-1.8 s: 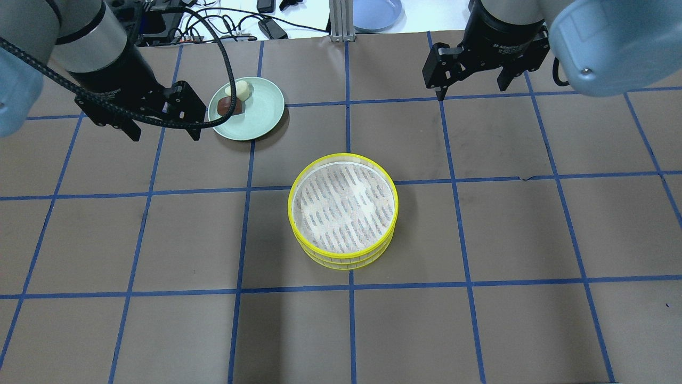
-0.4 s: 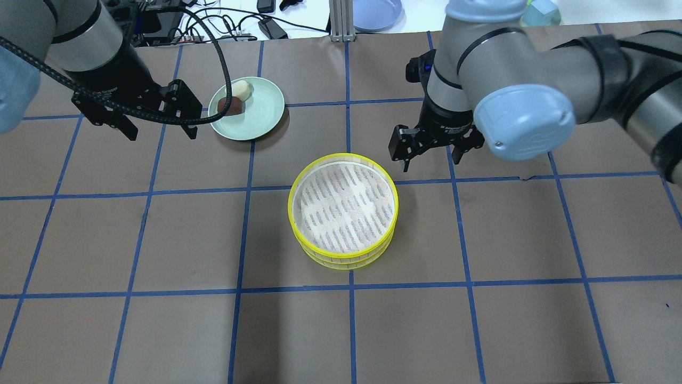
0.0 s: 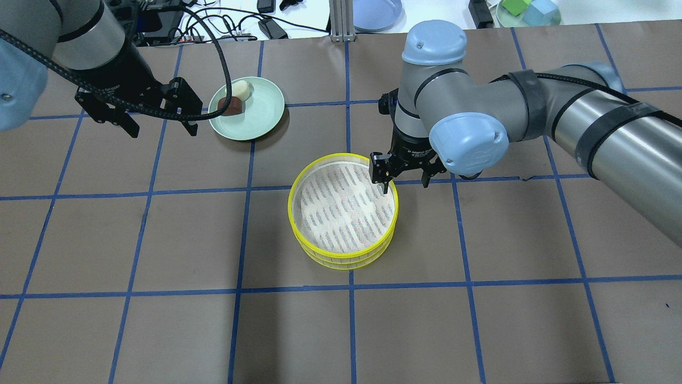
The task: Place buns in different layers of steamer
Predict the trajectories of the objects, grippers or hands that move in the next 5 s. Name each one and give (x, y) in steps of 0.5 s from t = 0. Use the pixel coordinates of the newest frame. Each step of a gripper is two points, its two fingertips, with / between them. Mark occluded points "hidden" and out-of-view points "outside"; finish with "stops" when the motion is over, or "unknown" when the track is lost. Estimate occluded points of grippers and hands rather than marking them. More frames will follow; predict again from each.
yellow-rimmed steamer tray: (343, 208) (344, 208) (352, 204) (414, 178) (497, 177) (545, 176) stops
white bun: (240, 91) (240, 91) (240, 91) (240, 91) (240, 91) (240, 91) (240, 91) (240, 91) (252, 98) (270, 109) (288, 119)
robot's left gripper: (141, 133)/(194, 131) (145, 98)/(193, 100) (171, 76)/(211, 81) (198, 69)/(232, 75) (212, 74)/(243, 83) (221, 77)/(250, 85) (224, 83)/(252, 93) (230, 89)/(250, 95) (236, 82)/(240, 83) (244, 75)/(247, 75) (279, 108)/(282, 107)
robot's right gripper: (386, 188)/(422, 183) (390, 199)/(410, 196) (403, 191)/(407, 191) (461, 164)/(465, 164) (565, 153)/(569, 152) (595, 154)/(599, 152) stops

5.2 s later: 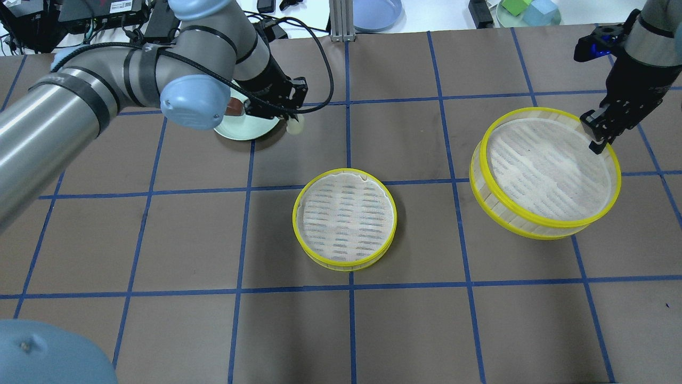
yellow-rimmed steamer tray: (545, 173) (545, 174) (544, 178) (544, 181) (540, 180) (492, 177) (417, 180) (369, 192) (350, 204) (343, 208) (341, 209)
white bun: (295, 125) (332, 184) (329, 204) (341, 204) (342, 204) (342, 204) (342, 204) hidden hidden hidden hidden
robot's left gripper: (304, 135)/(307, 134) (334, 188)/(337, 186) (320, 202)/(346, 189) (297, 190)/(335, 174) (240, 131)/(279, 127) (205, 91)/(242, 98) (208, 84)/(241, 92) (222, 94)/(252, 102) (220, 98)/(250, 107) (227, 106)/(245, 112) (230, 107)/(237, 110)
robot's right gripper: (594, 150)/(598, 149) (594, 151)/(598, 150) (592, 156)/(596, 154) (591, 158)/(595, 156) (591, 158)/(595, 156) (556, 155)/(561, 154) (458, 165)/(462, 165) (408, 182)/(411, 181) (398, 191)/(402, 190) (391, 194)/(395, 193) (385, 193)/(398, 190)

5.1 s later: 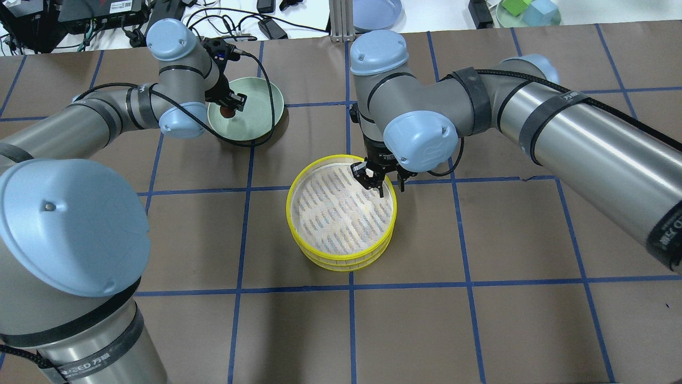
brown bun: (227, 109) (233, 108) (265, 123) (305, 148) (331, 180) (336, 181) (335, 174) stops
robot's left gripper: (230, 107)/(237, 109) (234, 105)/(241, 105) (259, 124)/(267, 122) (306, 151)/(314, 147) (330, 185)/(337, 181) (312, 190)/(347, 167) (264, 146)/(304, 127) (174, 120)/(222, 115) (132, 115)/(188, 114) (133, 122)/(190, 119) (134, 126)/(191, 123)
robot's right gripper: (383, 191)/(399, 187) (373, 146)/(421, 134) (401, 134)/(457, 121) (440, 115)/(498, 101) (482, 98)/(541, 82) (484, 91)/(541, 79) (483, 92)/(540, 82) (482, 93)/(540, 83) (484, 96)/(540, 85) stops

